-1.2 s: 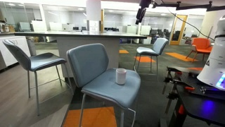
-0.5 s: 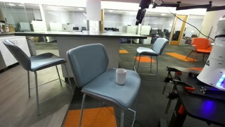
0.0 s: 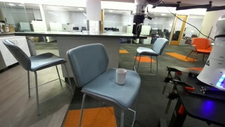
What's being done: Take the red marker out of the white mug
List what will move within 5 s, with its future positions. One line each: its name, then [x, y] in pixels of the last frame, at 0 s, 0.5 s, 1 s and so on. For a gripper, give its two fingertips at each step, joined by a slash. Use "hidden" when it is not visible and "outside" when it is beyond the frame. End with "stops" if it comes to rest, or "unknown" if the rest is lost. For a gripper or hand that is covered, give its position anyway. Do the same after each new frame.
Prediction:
gripper: [137, 38]/[134, 40] [135, 51]/[131, 52] [129, 58]/[126, 60] [126, 65]/[123, 67] [122, 70]/[120, 72] [120, 70]/[118, 72] [123, 71]/[120, 73] [123, 72]/[121, 74] [124, 74]/[123, 75] [123, 73]/[122, 74] [123, 70]/[122, 71]

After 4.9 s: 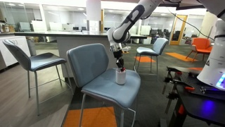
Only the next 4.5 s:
red marker: [121, 74] [121, 67] [119, 61] [110, 66] [107, 77] [107, 83] [108, 83] [109, 79] [109, 76] [109, 77]
gripper: [123, 71]/[122, 71] [123, 64]/[122, 64] [122, 57]/[122, 58] [113, 64]/[112, 64] [110, 76]/[109, 76] [110, 81]/[110, 82] [109, 79]/[110, 81] [109, 69]/[111, 72] [111, 61]/[114, 66] [112, 57]/[114, 62]

